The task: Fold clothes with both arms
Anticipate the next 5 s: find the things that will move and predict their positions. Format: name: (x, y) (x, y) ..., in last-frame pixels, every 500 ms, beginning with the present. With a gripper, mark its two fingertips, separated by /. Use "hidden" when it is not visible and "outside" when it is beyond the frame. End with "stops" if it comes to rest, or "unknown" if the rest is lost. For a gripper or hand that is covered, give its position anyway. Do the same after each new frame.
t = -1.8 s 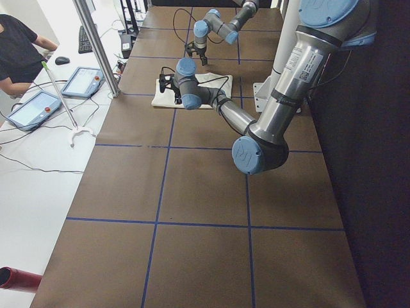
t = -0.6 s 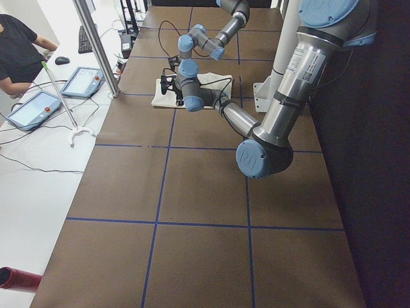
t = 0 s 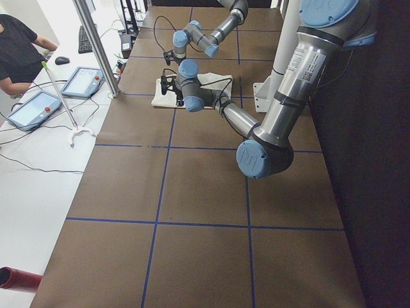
robot's right gripper: (179, 69)/(175, 58) (175, 61)/(171, 51) (194, 64)/(195, 55) (214, 72)/(221, 66) (226, 81)/(232, 76) (225, 81)/(231, 76) (224, 82)/(230, 77) (225, 82)/(230, 78) (225, 82)/(230, 78) stops

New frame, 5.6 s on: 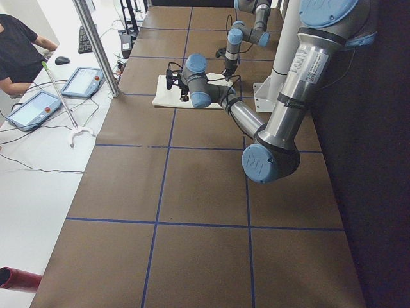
cream white shirt: (193, 90) (195, 90) (195, 90) (195, 90) (195, 90) (195, 90) (195, 90) (201, 88) (206, 86) (207, 85) (203, 86)
robot's left gripper: (181, 99)/(181, 89) (202, 100)/(200, 90) (225, 105)/(222, 96) (233, 109)/(230, 101) (236, 109)/(234, 104) (238, 108)/(235, 102) (237, 104)/(237, 104) (238, 96)/(238, 96) (243, 90)/(243, 90) (237, 79)/(237, 79) (218, 77)/(218, 77)
robot's right gripper: (227, 82)/(228, 81) (229, 78)/(229, 78) (229, 78)/(229, 77) (228, 77)/(229, 77) (228, 78)/(229, 77) (228, 78)/(229, 77) (228, 77)/(229, 77) (232, 75)/(233, 74) (242, 66)/(243, 66) (241, 64)/(241, 64) (224, 63)/(225, 63)

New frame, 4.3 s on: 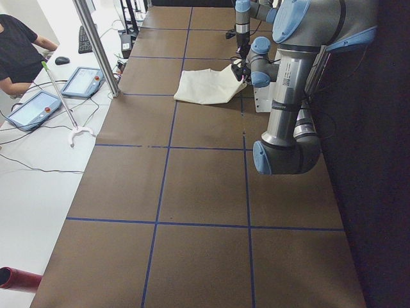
cream white shirt: (209, 85) (205, 86) (201, 86) (197, 86) (194, 85) (192, 84) stops
robot's left gripper: (245, 82)/(245, 82) (226, 77)/(226, 77) (209, 79)/(209, 79) (197, 82)/(197, 82) (188, 86)/(188, 86) (183, 90)/(183, 90) (174, 91)/(172, 86) (180, 85)/(179, 81) (187, 91)/(187, 91) (173, 122)/(173, 122) (158, 175)/(159, 173)
robot's right gripper: (243, 65)/(244, 64) (232, 63)/(233, 63) (214, 65)/(215, 65) (199, 67)/(200, 66) (189, 67)/(190, 67) (184, 68)/(184, 68) (171, 62)/(177, 58) (174, 63)/(180, 59) (182, 51)/(187, 47) (192, 29)/(194, 25) (201, 13)/(202, 7)

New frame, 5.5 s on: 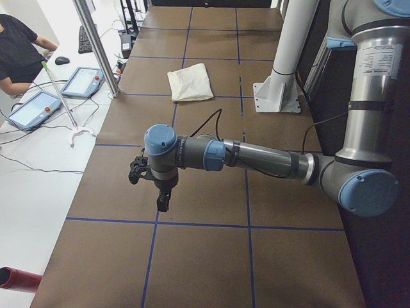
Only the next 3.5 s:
robot's left gripper: (164, 209)/(170, 188) (187, 208)/(191, 186) (188, 205)/(192, 183) (184, 204)/(189, 182) (179, 204)/(185, 182) (173, 204)/(179, 182) (174, 207)/(179, 185) (177, 206)/(183, 185)

